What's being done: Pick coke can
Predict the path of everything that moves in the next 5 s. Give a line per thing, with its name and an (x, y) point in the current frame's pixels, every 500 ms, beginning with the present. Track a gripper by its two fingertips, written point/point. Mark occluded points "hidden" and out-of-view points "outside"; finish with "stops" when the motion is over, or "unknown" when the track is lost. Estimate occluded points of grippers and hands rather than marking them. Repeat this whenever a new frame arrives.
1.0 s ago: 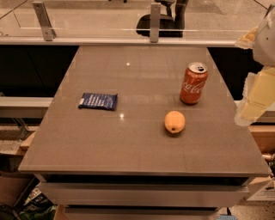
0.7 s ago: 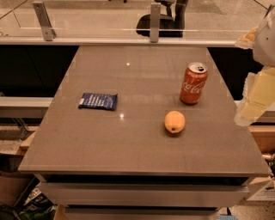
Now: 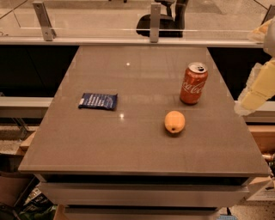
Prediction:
white robot gripper with yellow fingers: (239, 111)/(250, 37) (237, 105)/(258, 39) (235, 100)/(266, 41) (230, 100)/(267, 49) (223, 96)/(263, 51) (219, 93)/(260, 52) (220, 93)/(262, 52) (218, 100)/(259, 60) (214, 109)/(252, 72) (205, 112)/(243, 80) (198, 109)/(235, 79)

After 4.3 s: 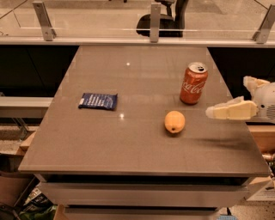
red Coca-Cola can: (193, 83) (193, 83) (193, 83) (193, 83) (193, 83) (193, 83) (193, 83) (190, 84) (187, 85) (186, 83) (185, 80)
white robot gripper with yellow fingers: (208, 113)/(245, 80) (201, 110)/(237, 80) (194, 108)/(230, 79) (187, 105)/(222, 77) (180, 103)/(214, 75) (175, 100)/(207, 74) (171, 96)/(202, 74) (173, 92)/(197, 75) (174, 88)/(191, 76) (173, 86)/(190, 74) (172, 83)/(189, 71)

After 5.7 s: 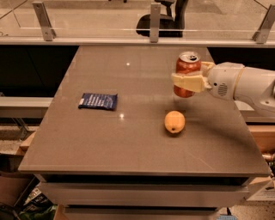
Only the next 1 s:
red Coca-Cola can: (187, 74) (187, 65) (189, 52)
white robot gripper with yellow fingers: (173, 78)/(191, 65) (173, 69)/(191, 55) (173, 56)/(192, 41)

